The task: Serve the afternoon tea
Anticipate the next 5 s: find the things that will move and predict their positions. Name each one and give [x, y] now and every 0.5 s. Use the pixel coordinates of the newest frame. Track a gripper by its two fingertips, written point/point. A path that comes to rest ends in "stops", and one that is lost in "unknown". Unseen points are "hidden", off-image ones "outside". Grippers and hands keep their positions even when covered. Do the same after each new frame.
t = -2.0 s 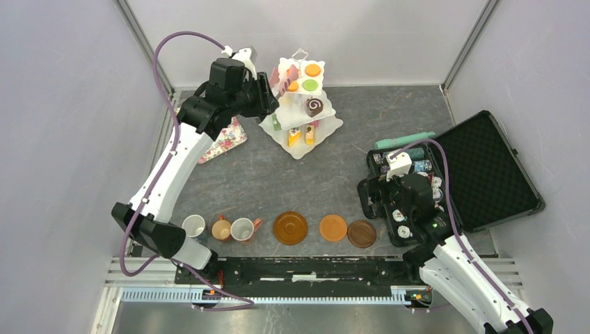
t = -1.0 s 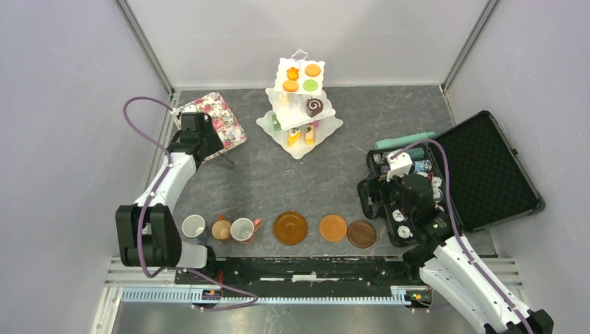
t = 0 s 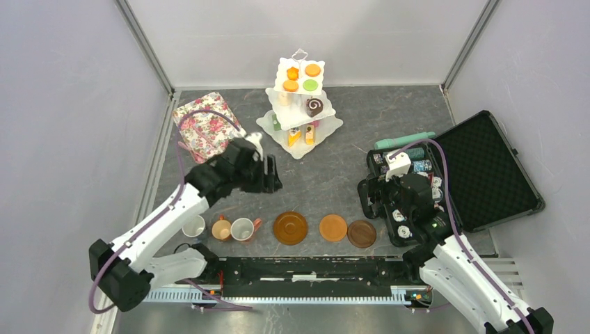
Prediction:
large brown saucer: [290, 228] [290, 228] [291, 226] [294, 213] [297, 207] [300, 205] [319, 186] [320, 174] stops
robot's left gripper: [262, 184]/[280, 185] [288, 231]/[296, 234] [294, 227]/[298, 228] [300, 208]/[303, 208] [293, 205]/[301, 206] [292, 202]/[299, 203] [317, 182]/[324, 182] [317, 171]/[330, 173] [282, 156]/[306, 159] [230, 196]/[255, 191] [218, 167]/[247, 163]
robot's right gripper: [364, 184]/[390, 175] [363, 185]/[389, 176] [363, 186]/[388, 176] [362, 186]/[388, 177] [362, 187]/[388, 177] [362, 189]/[387, 179] [363, 188]/[389, 179] [363, 188]/[389, 179] [362, 189]/[388, 179] [360, 190]/[385, 180] [330, 206]/[348, 189]

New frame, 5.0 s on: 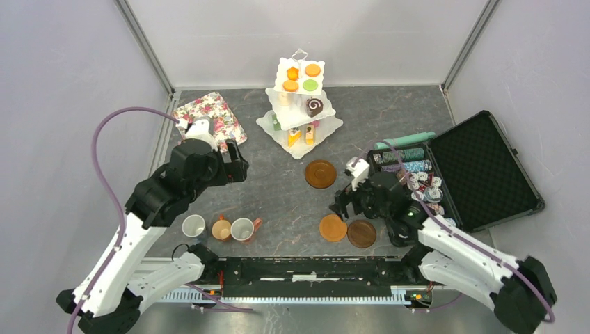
pink mug with white interior: [243, 230] [243, 230] [246, 228] [249, 226] [264, 214] [295, 185] [317, 170] [322, 166] stops
robot's left gripper: [218, 166]/[246, 163] [187, 142]/[217, 140] [163, 150]/[194, 144] [170, 152]/[200, 145] [172, 152]/[203, 144] [176, 151]/[206, 144] [177, 151]/[207, 144] stops
robot's right gripper: [329, 206]/[347, 189] [250, 210]/[266, 188] [243, 219]/[256, 200] [244, 219]/[248, 213] [271, 203]/[271, 203] [326, 160]/[326, 160] [333, 161]/[333, 161] [332, 161]/[332, 161] [326, 160]/[334, 160] [319, 160]/[341, 157] [326, 180]/[348, 166]

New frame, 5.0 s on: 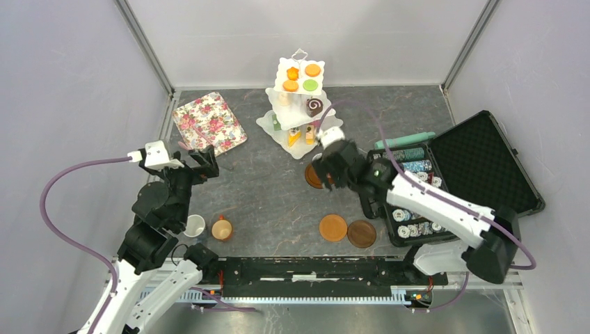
orange wooden coaster: [333, 228] [333, 228] [312, 222] [299, 208] [289, 192] [291, 181] [291, 180] stops
robot's right gripper: [326, 178]/[349, 165] [332, 229]/[340, 223] [305, 225]/[317, 214] [283, 198]/[296, 188] [282, 181]/[295, 172] [287, 170]/[300, 159] [285, 166]/[297, 155] [290, 172]/[294, 168] [295, 167]/[298, 164] [289, 162]/[296, 157] [247, 192]/[262, 176]

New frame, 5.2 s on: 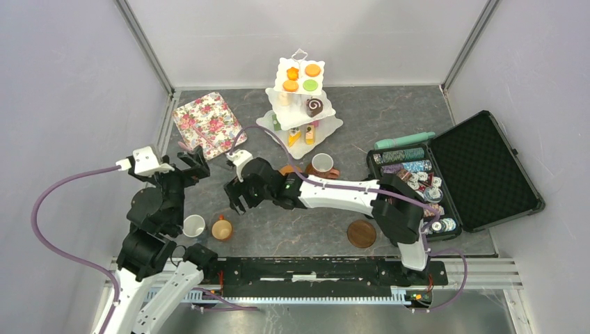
blue-grey mug with white interior: [195, 227] [195, 227] [196, 226] [197, 221] [215, 200] [260, 166] [282, 164] [287, 169] stops
robot's right gripper: [232, 204]/[249, 189] [200, 214]/[219, 201] [200, 217]/[210, 209] [203, 211]/[204, 210] [216, 189]/[217, 188] [272, 149]/[273, 149] [296, 152]/[297, 152] [295, 156]/[296, 156] [294, 157]/[295, 156] [293, 159]/[301, 154] [322, 192]/[338, 179]

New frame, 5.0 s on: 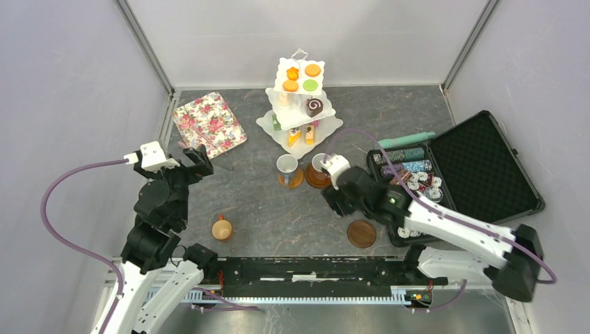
dark wooden coaster: [361, 233] [361, 233] [335, 229] [309, 224] [293, 221] [293, 221] [292, 221] [273, 214] [265, 205] [264, 196] [264, 186]
robot's left gripper: [172, 153]/[202, 144] [175, 152]/[205, 143] [176, 152]/[206, 143] [195, 149]/[224, 143] [264, 195]/[285, 197] [286, 222]/[295, 223] [285, 219]/[293, 219] [268, 203]/[276, 202] [259, 197]/[269, 194] [267, 193]/[273, 191] [264, 176]/[269, 174]
robot's right gripper: [331, 204]/[346, 193] [357, 232]/[363, 230] [315, 228]/[321, 224] [284, 221]/[298, 204] [329, 199]/[351, 183] [343, 196]/[368, 182] [347, 196]/[372, 183] stops

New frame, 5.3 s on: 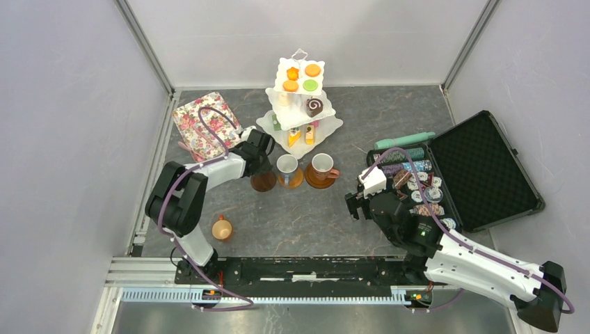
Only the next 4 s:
small orange cup: [222, 229] [222, 229] [222, 229] [222, 229] [224, 224] [240, 190] [257, 168] stops
robot's left gripper: [262, 169]/[267, 168] [255, 166]/[264, 163] [231, 200]/[249, 193] [226, 220]/[237, 214] [231, 223]/[232, 223] [251, 177]/[252, 176] [266, 169]/[267, 169] [265, 170]/[271, 169] [244, 138]/[269, 134]
robot's right gripper: [349, 199]/[375, 186] [349, 198]/[375, 186] [350, 197]/[376, 185] [349, 198]/[375, 185] [349, 198]/[375, 186] [350, 198]/[375, 186] [353, 199]/[379, 186] [355, 196]/[381, 184] [364, 169]/[395, 157]

